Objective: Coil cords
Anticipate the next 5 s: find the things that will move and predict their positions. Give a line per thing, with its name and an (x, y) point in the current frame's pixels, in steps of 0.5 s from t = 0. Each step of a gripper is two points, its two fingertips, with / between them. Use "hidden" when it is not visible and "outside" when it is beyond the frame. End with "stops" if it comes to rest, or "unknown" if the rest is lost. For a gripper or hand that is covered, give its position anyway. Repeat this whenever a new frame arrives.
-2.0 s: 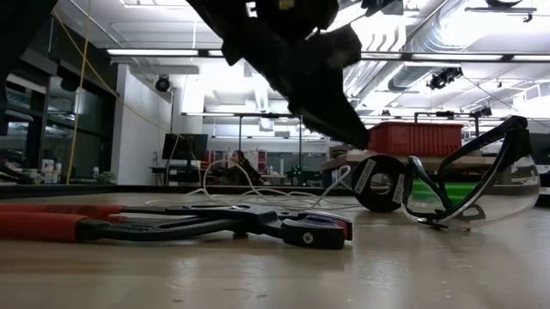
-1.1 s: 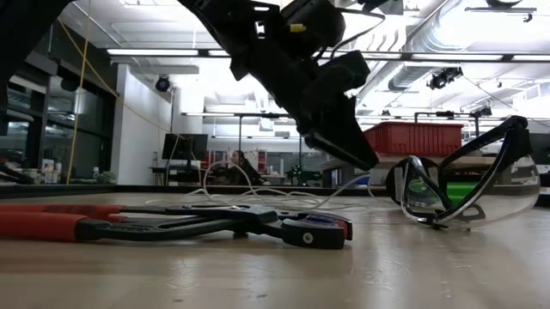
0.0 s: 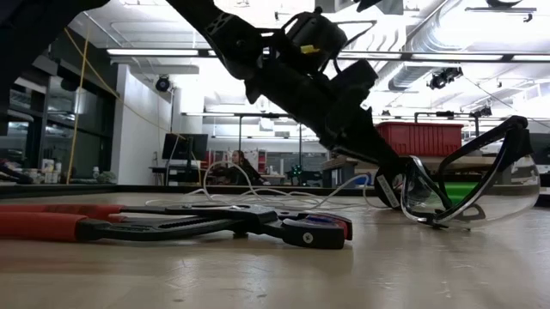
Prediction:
black round spool: (400, 185) hidden hidden hidden hidden hidden hidden hidden hidden hidden (283, 2)
white cord: (270, 192) (260, 186) (250, 179) (243, 170) (248, 154) (249, 153) (250, 154) (251, 156) (255, 159) (262, 165) (266, 167)

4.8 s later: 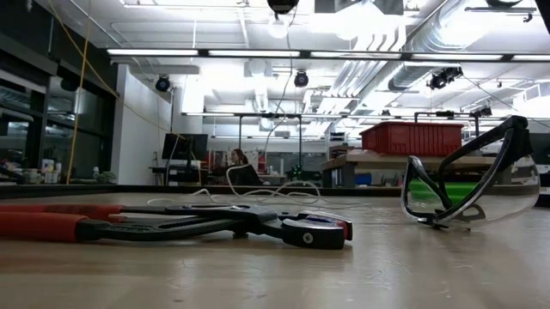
black round spool: (283, 2) hidden hidden hidden (199, 2) (193, 2) (187, 2) hidden hidden hidden hidden
white cord: (266, 168) (265, 166) (264, 163) (263, 163) (262, 163) (259, 163) (256, 162) (254, 159) stops

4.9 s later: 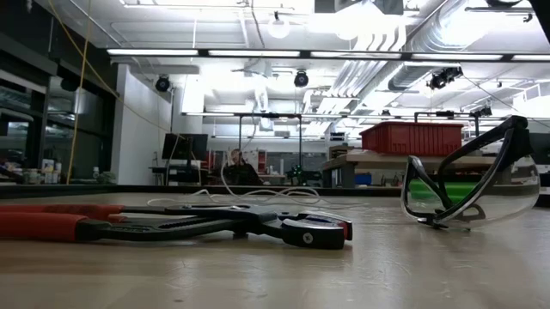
black round spool: hidden hidden hidden hidden hidden hidden hidden (143, 5) (176, 6) (192, 1) (208, 0)
white cord: (253, 154) (254, 154) (250, 155) (244, 156) (245, 156) (240, 158) (235, 163) (223, 167) (251, 167) (244, 165) (251, 161)
right gripper: outside outside outside outside outside outside (277, 29)/(279, 15) (264, 16)/(263, 1) (265, 17)/(266, 1) (255, 2)/(258, 0) (253, 0)/(256, 0)

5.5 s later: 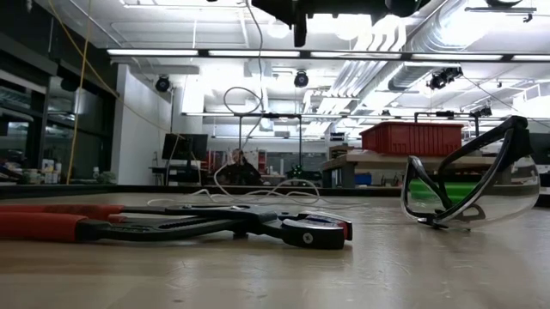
white cord: (253, 161) (254, 161) (254, 161) (253, 161) (253, 161) (256, 159) (262, 153) stops
right gripper: (251, 3)/(253, 0) (250, 4)/(253, 1) (250, 3)/(252, 1) (248, 2)/(251, 1) (245, 7)/(247, 5) (242, 10)/(244, 8) outside outside outside outside outside

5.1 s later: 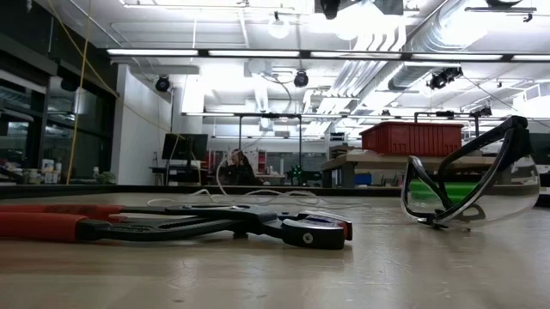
black round spool: hidden (195, 9) (253, 1) (266, 0) (272, 0) (278, 2) hidden hidden hidden hidden hidden
white cord: (261, 153) (253, 163) (266, 168) (269, 168) (270, 168) (271, 170) (266, 165) stops

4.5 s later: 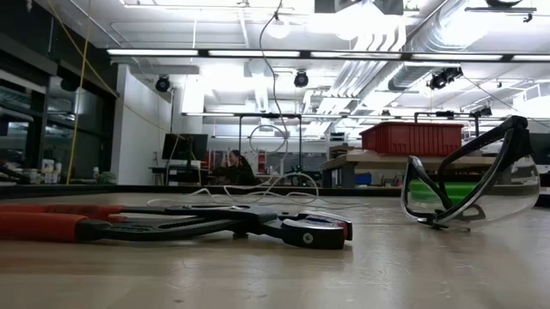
white cord: (265, 161) (264, 161) (238, 160) (243, 154) (244, 150) (249, 148) (253, 149) (255, 152) (259, 156) (265, 158) (268, 160)

